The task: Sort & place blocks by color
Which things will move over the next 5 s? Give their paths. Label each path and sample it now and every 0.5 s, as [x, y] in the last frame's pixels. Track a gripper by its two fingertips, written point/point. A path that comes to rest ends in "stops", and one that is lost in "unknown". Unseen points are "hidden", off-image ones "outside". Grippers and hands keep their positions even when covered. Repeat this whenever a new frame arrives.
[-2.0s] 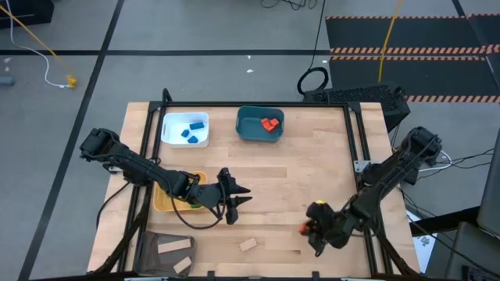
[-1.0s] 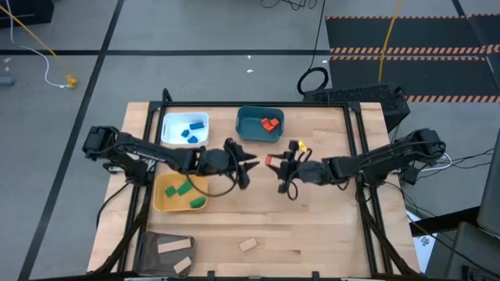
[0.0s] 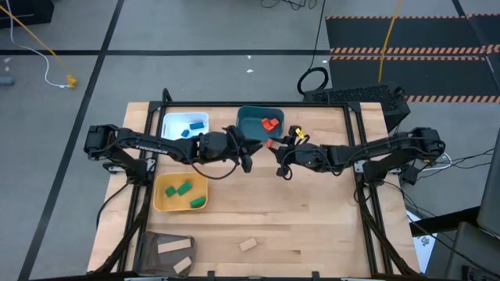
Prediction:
small red block: [270, 143] [266, 135] [268, 126] [268, 123] [266, 130] [266, 134] stops
robot's left gripper: [260, 142]/[262, 145] [257, 128]/[262, 135] [257, 128]/[262, 135] [257, 133]/[262, 140] [257, 133]/[262, 140] [250, 161]/[255, 168] [253, 197]/[256, 204] [242, 225]/[245, 232] [248, 226]/[251, 233] [248, 227]/[251, 233] [249, 233]/[251, 241]
robot's right gripper: [268, 145]/[270, 139] [265, 137]/[267, 131] [268, 123]/[270, 117] [267, 125]/[270, 119] [267, 127]/[271, 118] [269, 132]/[273, 122] [281, 154]/[283, 144] [296, 188]/[295, 177] [310, 196]/[306, 186] stops

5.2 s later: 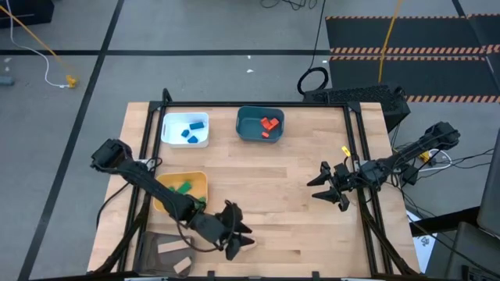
robot's left gripper: [251, 233]/[254, 242] [252, 234]/[255, 244] [247, 240]/[252, 248] [246, 237]/[253, 250] [245, 237]/[249, 253] [246, 236]/[246, 252] [246, 236]/[247, 248] [251, 240]/[251, 247] [230, 225]/[232, 233] [192, 241]/[196, 248] [174, 254]/[179, 259]

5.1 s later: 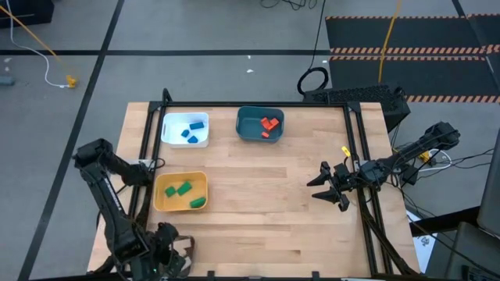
robot's left gripper: [173, 255]/[178, 259] [174, 256]/[181, 261] [176, 254]/[184, 257] [176, 255]/[183, 259] [178, 252]/[189, 257] [176, 244]/[191, 253] [188, 209]/[187, 229] [182, 174]/[181, 193] [190, 182]/[183, 201] [197, 178]/[189, 195] [200, 166]/[196, 182]

